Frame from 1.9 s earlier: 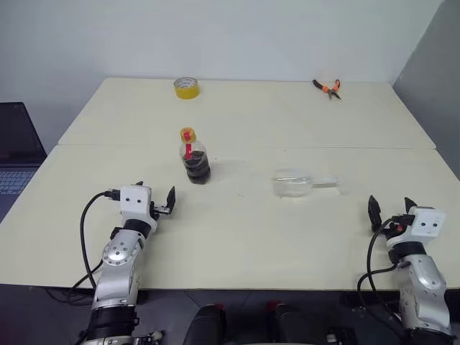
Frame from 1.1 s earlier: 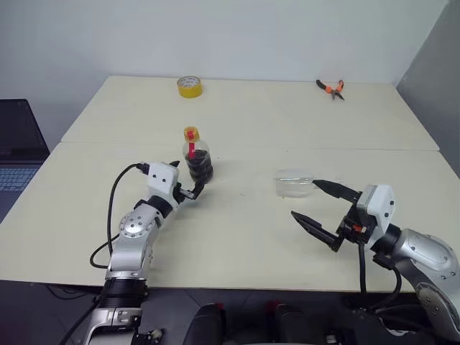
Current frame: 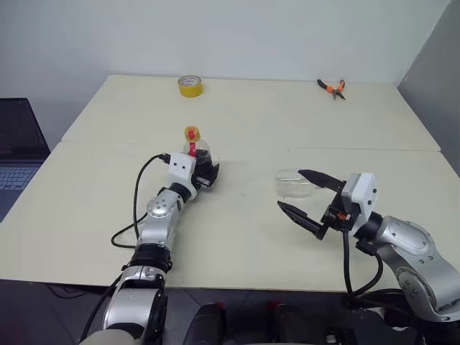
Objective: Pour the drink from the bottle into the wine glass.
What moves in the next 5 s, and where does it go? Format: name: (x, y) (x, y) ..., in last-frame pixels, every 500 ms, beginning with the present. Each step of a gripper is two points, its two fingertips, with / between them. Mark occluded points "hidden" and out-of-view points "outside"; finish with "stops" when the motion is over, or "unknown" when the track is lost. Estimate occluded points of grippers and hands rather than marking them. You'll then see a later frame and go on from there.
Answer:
plastic bottle of dark drink: (196, 158) (213, 170) (235, 185) (254, 198) (257, 198) (259, 198) (261, 203) (264, 201) (267, 199) (271, 206) (271, 205)
yellow bottle cap: (191, 134) (213, 147) (240, 164) (264, 179) (267, 178) (270, 180) (270, 183) (273, 179) (277, 177) (283, 185) (282, 183)
left gripper: (189, 149)/(219, 163) (208, 160)/(235, 173) (231, 175)/(253, 190) (251, 188)/(268, 204) (255, 188)/(272, 203) (257, 190)/(272, 206) (259, 194)/(273, 209) (261, 192)/(276, 207) (266, 191)/(279, 206) (271, 197)/(283, 214) (270, 196)/(282, 212)
right gripper: (277, 201)/(298, 171) (272, 196)/(294, 166) (265, 189)/(289, 160) (254, 184)/(280, 157) (255, 182)/(275, 161) (260, 184)/(267, 170) (275, 193)/(278, 169) (260, 178)/(281, 158) (259, 172)/(277, 159) (266, 183)/(276, 171) (276, 196)/(286, 173)

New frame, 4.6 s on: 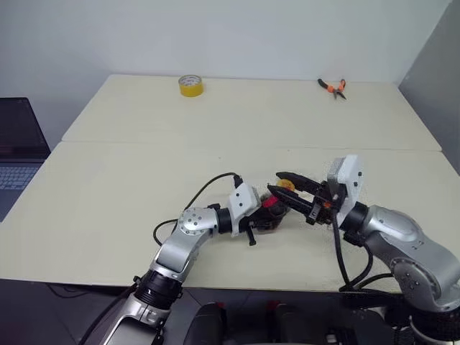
yellow bottle cap: (285, 187) (282, 182) (283, 181) (285, 181) (285, 181) (285, 180) (287, 181) (286, 180) (286, 180) (287, 180) (304, 177)
right gripper: (267, 185)/(276, 174) (278, 199)/(288, 173) (280, 192)/(297, 169) (291, 193)/(311, 174) (290, 190)/(311, 172) (277, 183)/(300, 162) (281, 196)/(300, 173) (273, 180)/(295, 159) (276, 182)/(296, 162) (278, 184)/(298, 166) (294, 179)/(312, 166)

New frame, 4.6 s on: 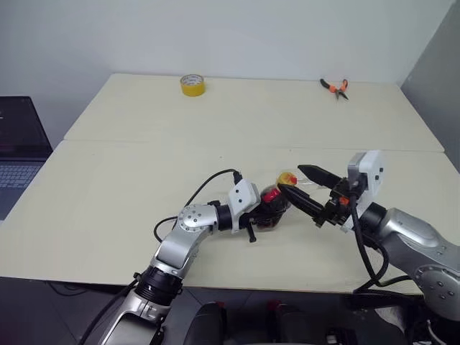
plastic bottle of dark drink: (274, 202) (274, 202) (275, 202) (275, 202) (276, 203) (267, 192) (246, 175) (191, 151) (177, 152) stops
yellow bottle cap: (287, 180) (308, 176) (329, 171) (351, 193) (342, 224) (335, 225) (333, 224) hidden hidden hidden hidden
left gripper: (272, 194)/(286, 210) (273, 194)/(287, 210) (273, 194)/(287, 209) (274, 194)/(287, 210) (275, 196)/(289, 211) (262, 184)/(279, 199) (238, 169)/(257, 181) (181, 147)/(202, 153) (168, 146)/(189, 149) (169, 168)/(199, 172) (212, 185)/(236, 203)
right gripper: (277, 184)/(298, 166) (298, 178)/(316, 165) (318, 171)/(335, 165) (340, 193)/(357, 188) (333, 223)/(350, 217) (322, 220)/(347, 207) (305, 215)/(331, 194) (254, 210)/(271, 177) (245, 207)/(262, 174) (258, 218)/(274, 185) (303, 199)/(323, 170)

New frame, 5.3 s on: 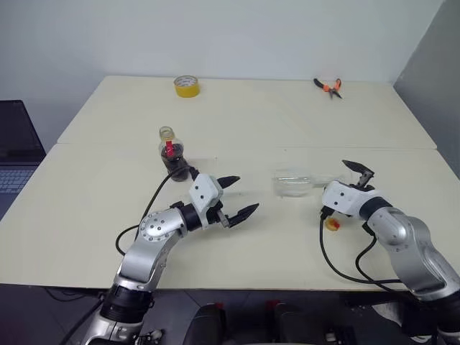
clear wine glass: (307, 184) (307, 184) (309, 173) (293, 147) (267, 143) (264, 151) stops
left gripper: (241, 178)/(259, 203) (247, 174)/(265, 201) (241, 168)/(261, 192) (225, 168)/(244, 191) (215, 172)/(233, 195) (211, 171)/(229, 195) (209, 170)/(228, 193) (209, 170)/(228, 193) (175, 172)/(202, 186) (160, 167)/(190, 175) (162, 157)/(193, 163)
right gripper: (328, 189)/(342, 160) (321, 188)/(333, 159) (326, 178)/(332, 162) (296, 163)/(304, 158) (262, 162)/(271, 160) (247, 171)/(264, 166) (247, 179)/(269, 165) (249, 182)/(270, 165) (260, 199)/(281, 176) (260, 205)/(280, 176) (253, 204)/(273, 171)

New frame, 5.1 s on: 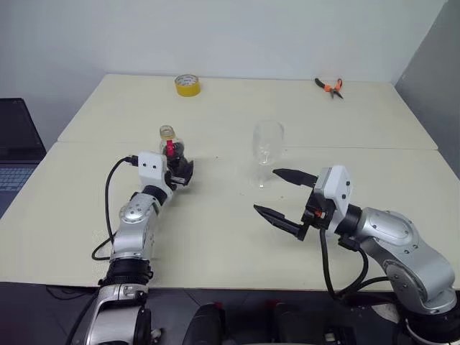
plastic bottle of dark drink: (173, 154) (177, 152) (211, 121) (241, 114) (240, 107) (241, 103) (241, 103) (243, 99) (244, 97) stops
left gripper: (162, 154)/(193, 160) (167, 149)/(187, 155) (201, 120)/(219, 128) (228, 113)/(242, 125) (228, 103)/(240, 116) (231, 96)/(238, 110) (238, 94)/(240, 111) (244, 88)/(241, 107) (247, 87)/(242, 106) (246, 87)/(241, 105) (243, 85)/(239, 103)
right gripper: (253, 205)/(272, 171) (254, 204)/(273, 170) (257, 186)/(282, 157) (264, 162)/(295, 138) (264, 160)/(294, 138) (264, 158)/(294, 137) (263, 157)/(294, 137) (263, 158)/(294, 137) stops

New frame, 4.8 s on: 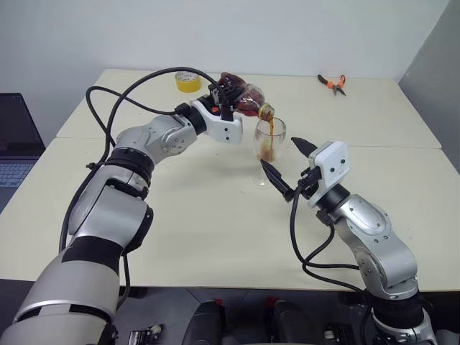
plastic bottle of dark drink: (244, 95) (240, 93) (239, 94) (239, 91) (239, 90) (239, 90) (242, 92) (237, 92) (212, 106) (179, 129) (168, 141)
left gripper: (245, 86)/(241, 104) (241, 84)/(236, 102) (240, 85)/(236, 103) (239, 83)/(235, 100) (239, 82)/(235, 99) (239, 82)/(235, 99) (242, 83)/(238, 101) (232, 83)/(236, 98) (204, 103)/(217, 114) (169, 131)/(188, 136) (158, 141)/(178, 144)
right gripper: (260, 160)/(291, 138) (259, 159)/(290, 137) (263, 160)/(294, 137) (263, 160)/(294, 138) (263, 161)/(294, 138) (263, 161)/(294, 138) (263, 161)/(294, 139) (261, 162)/(291, 138) (249, 176)/(276, 148) (235, 189)/(257, 157) (231, 189)/(252, 157)

